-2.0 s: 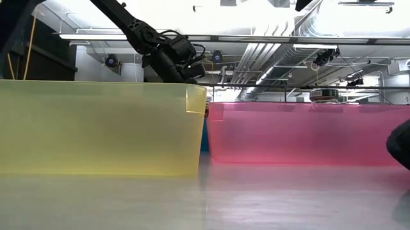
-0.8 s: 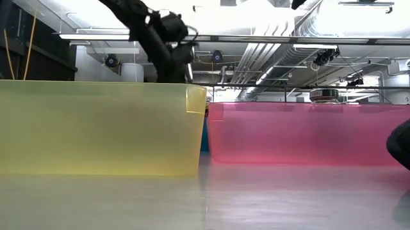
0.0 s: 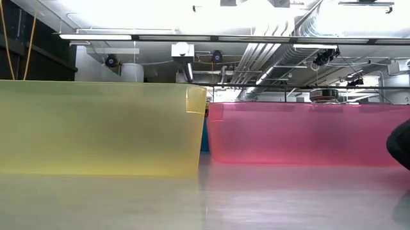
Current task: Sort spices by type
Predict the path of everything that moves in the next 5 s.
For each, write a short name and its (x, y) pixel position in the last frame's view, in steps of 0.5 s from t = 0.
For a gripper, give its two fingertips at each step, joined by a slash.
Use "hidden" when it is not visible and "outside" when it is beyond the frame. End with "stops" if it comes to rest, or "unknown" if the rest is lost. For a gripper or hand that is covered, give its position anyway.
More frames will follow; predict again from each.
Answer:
robot's left gripper: outside outside outside outside outside outside (76, 8)/outside (166, 74)/(173, 69) (181, 107)/(186, 107) (184, 113)/(188, 116) (185, 107)/(188, 109)
robot's right gripper: outside outside (252, 6)/(267, 28) (254, 2)/(267, 25) (254, 2)/(267, 25) outside/(272, 10) outside outside (262, 2)/(273, 9) (261, 4)/(273, 12) (260, 8)/(273, 15)

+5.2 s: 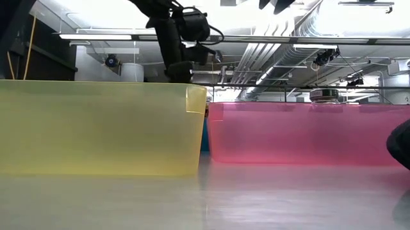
glass spice jar with green label: hidden hidden hidden hidden hidden hidden hidden hidden hidden (391, 5) (352, 61)
robot's left gripper: (185, 103)/(188, 105) (181, 63)/(188, 56) (172, 41)/(180, 25) (176, 34)/(183, 18) (177, 33)/(184, 16) (177, 34)/(184, 17) (176, 36)/(183, 19) stops
robot's right gripper: (260, 10)/(273, 17) (274, 6)/(282, 18) outside outside outside outside outside outside outside outside (352, 50)/(368, 56)

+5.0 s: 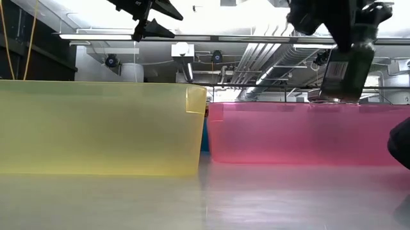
glass spice jar with green label: (350, 65) (350, 99) (344, 115) (343, 118) (341, 119) (338, 122) (338, 122) (337, 123) (339, 124) stops
robot's right gripper: (348, 52)/(365, 58) (348, 86)/(363, 86) (340, 97)/(356, 95) (338, 100)/(353, 97) (334, 101)/(352, 97) (323, 105)/(346, 99) (324, 105)/(346, 99) (320, 105)/(345, 99) (325, 105)/(352, 96) (327, 85)/(352, 82) (336, 28)/(352, 45)

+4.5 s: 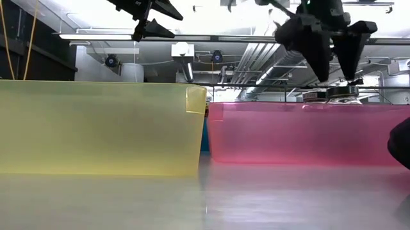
glass spice jar with green label: (341, 124) (341, 124) (341, 124) (341, 124) (339, 124) (334, 124) stops
robot's right gripper: (327, 85)/(352, 82) (336, 28)/(352, 45) (367, 35)/(381, 44) (378, 87)/(379, 87) (360, 99)/(361, 99) (360, 94)/(360, 94) outside outside outside outside outside

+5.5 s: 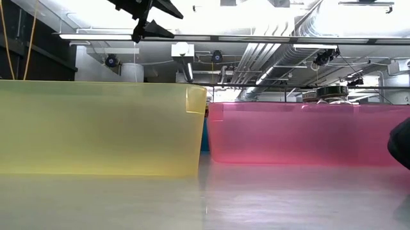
small glass Spanish saffron jar: hidden hidden (306, 38) (302, 40) (299, 42) (303, 36) (307, 28) hidden hidden hidden hidden
robot's left gripper: (175, 36)/(183, 19) (170, 9)/outside (157, 9)/outside (162, 10)/outside (163, 12)/outside (163, 12)/outside (159, 16)/outside outside outside outside outside
robot's right gripper: outside outside (307, 34)/(313, 55) (299, 38)/(302, 58) (299, 38)/(302, 58) (298, 37)/(303, 57) (319, 13)/(330, 38) outside outside outside outside

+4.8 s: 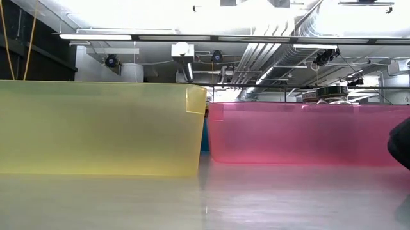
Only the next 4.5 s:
small glass Spanish saffron jar: hidden hidden hidden hidden hidden hidden hidden hidden (304, 130) (289, 133)
robot's right gripper: outside outside outside outside outside outside outside outside/(318, 18) (323, 132)/(325, 145) (308, 132)/(312, 153)

